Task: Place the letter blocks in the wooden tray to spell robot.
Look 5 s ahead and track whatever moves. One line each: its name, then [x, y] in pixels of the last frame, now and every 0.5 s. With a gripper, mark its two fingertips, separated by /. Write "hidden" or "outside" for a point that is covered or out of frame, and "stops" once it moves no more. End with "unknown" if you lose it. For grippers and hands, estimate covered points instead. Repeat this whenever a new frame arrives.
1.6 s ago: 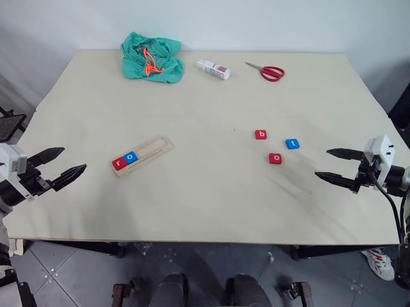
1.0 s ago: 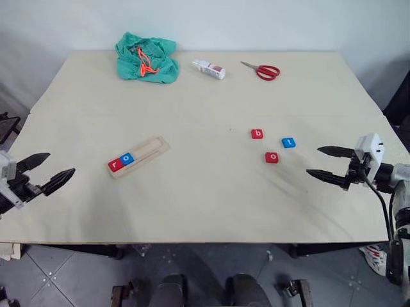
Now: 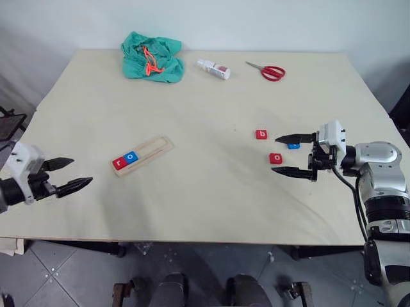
wooden tray: [142, 156] [143, 155] [143, 154] [147, 154] [152, 157] [179, 170] [204, 182] [218, 189] stops
red letter r block: [120, 163] [120, 162] [121, 161] [124, 160] [129, 161] [154, 171] [179, 178] [193, 183] stops
blue letter o block: [131, 157] [132, 157] [133, 156] [136, 155] [141, 157] [167, 169] [191, 179] [206, 184] stops
red letter b block: [261, 134] [262, 134] [263, 134] [265, 135] [266, 136] stops
red letter o block: [275, 159] [276, 159] [277, 159] [279, 159] [281, 160] stops
blue letter t block: [293, 144] [294, 144] [294, 144] [295, 145] hidden hidden hidden [301, 146] stops
left gripper: [74, 160]/[93, 178] [96, 157]/[111, 175] [118, 154]/[130, 171] [121, 153]/[134, 170] [126, 155]/[136, 172] [153, 163]/[159, 184] [178, 169]/[181, 194] [192, 170]/[194, 196] [199, 164]/[198, 193] [207, 163]/[206, 193] [210, 160]/[209, 191]
right gripper: [275, 140]/[271, 169] [277, 143]/[272, 173] [280, 146]/[273, 177] [282, 145]/[275, 176] [283, 145]/[275, 175] [287, 153]/[280, 184] [291, 163]/[286, 195] [294, 167]/[290, 199] [305, 167]/[292, 191] [318, 170]/[294, 184] [313, 154]/[288, 164]

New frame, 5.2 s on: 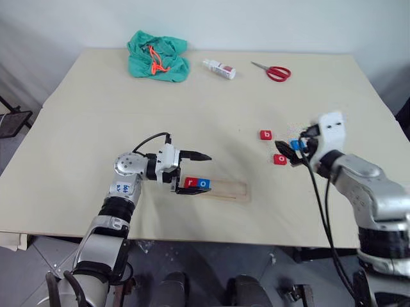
wooden tray: [216, 189] [213, 189] [210, 189] [207, 189] [207, 189] [211, 189] stops
red letter r block: [191, 183] [188, 184] [186, 184] [183, 185] [183, 185] [186, 184] stops
red letter b block: [266, 135] [262, 134] [258, 134] [254, 134] [252, 135] [270, 158] [285, 183] [282, 191] [278, 191] stops
red letter o block: [280, 159] [276, 159] [272, 158] [269, 158] [269, 158] [274, 158] stops
blue letter t block: [297, 145] hidden hidden hidden [287, 141] [292, 143] stops
left gripper: [212, 159]/[211, 189] [211, 157]/[211, 187] [197, 152]/[201, 181] [183, 146]/[191, 176] [173, 145]/[182, 174] [171, 155]/[175, 186] [169, 159]/[170, 189] [171, 159]/[172, 189] [173, 159]/[174, 190] [175, 160]/[174, 191] [173, 166]/[172, 198]
right gripper: [300, 134]/[275, 141] [272, 127]/[251, 132] [267, 129]/[248, 132] [261, 130]/[245, 133] [258, 132]/[243, 135] [277, 155]/[260, 159] [292, 179]/[276, 183] [293, 185]/[276, 192] [297, 183]/[279, 198] [301, 183]/[291, 207] [283, 176]/[283, 202]

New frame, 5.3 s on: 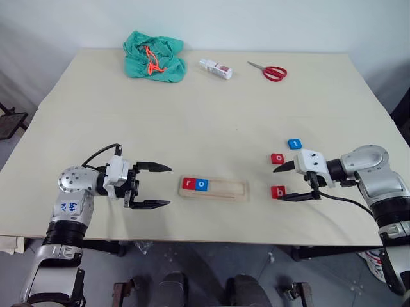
red letter b block: [278, 192] [279, 194] [277, 189] [278, 189] [276, 189] [268, 186] [237, 180] [218, 182] [212, 184] [214, 186] [217, 186]
left gripper: [172, 169]/[170, 202] [173, 169]/[172, 202] [176, 169]/[174, 201] [177, 169]/[176, 201] [177, 168]/[176, 201] [177, 165]/[176, 198] [174, 164]/[175, 194] [178, 162]/[178, 192] stops
right gripper: [273, 171]/[277, 199] [272, 174]/[275, 200] [272, 167]/[275, 193] [277, 173]/[279, 199] [279, 176]/[278, 198] [270, 181]/[269, 194] [239, 174]/[238, 188] [220, 175]/[218, 188] [213, 176]/[211, 191] [218, 173]/[216, 196] [248, 164]/[241, 189]

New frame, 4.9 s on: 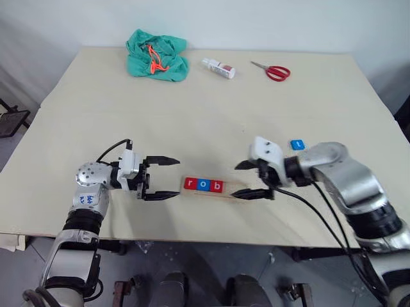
red letter o block: hidden [280, 159] [281, 159] [281, 159] [281, 159] [282, 160] [277, 159] [277, 159] [278, 173] [277, 190] [278, 190]
left gripper: [180, 162]/[181, 193] [183, 160]/[184, 190] [184, 158]/[184, 189] [184, 158]/[184, 188] [184, 156]/[185, 186] [184, 156]/[185, 186] [184, 157]/[185, 187] [184, 158]/[184, 188] [185, 159]/[185, 189] stops
right gripper: [234, 168]/[231, 194] [302, 148]/[281, 167] [299, 152]/[278, 168] [306, 165]/[285, 180] [307, 164]/[286, 180] [286, 154]/[263, 159] [283, 153]/[265, 157] [284, 155]/[268, 159] [286, 170]/[271, 173] [284, 185]/[269, 189] [286, 182]/[267, 189]

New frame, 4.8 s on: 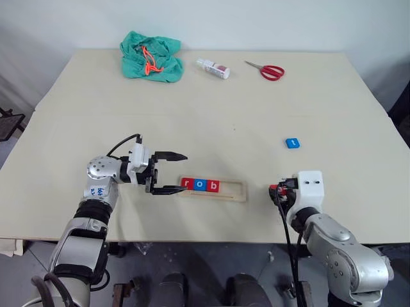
red letter o block: [277, 190] [279, 191] [279, 191] [279, 191] [278, 189] [263, 175] [241, 177] [231, 184] [227, 185] stops
left gripper: [188, 158]/[188, 188] [187, 157]/[188, 187] [185, 158]/[186, 188] [182, 163]/[182, 193] [181, 164]/[180, 195] [182, 162]/[182, 193] [185, 162]/[185, 193] [185, 163]/[184, 193] [182, 162]/[182, 193] [182, 160]/[182, 191] [183, 158]/[183, 189]
right gripper: [285, 185]/[269, 189] [288, 177]/[264, 189] [283, 178]/[281, 205] [278, 176]/[281, 202] [277, 179]/[280, 197] [265, 169]/[265, 183] [244, 171]/[242, 184] [233, 176]/[231, 191] [229, 175]/[227, 194] [229, 168]/[227, 183] [229, 161]/[227, 166]

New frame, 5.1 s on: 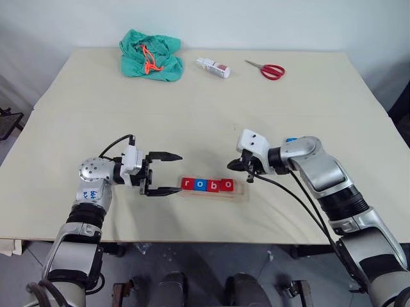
right gripper: [227, 165]/[227, 167] [223, 176]/[222, 178] [233, 179]/[232, 181] [240, 184]/[240, 186] [235, 186]/[235, 188] [271, 166]/[266, 171] [312, 145]/[292, 153] [314, 129]/[287, 136] [301, 135]/[278, 141] [295, 139]/[283, 142] [286, 156]/[274, 158]

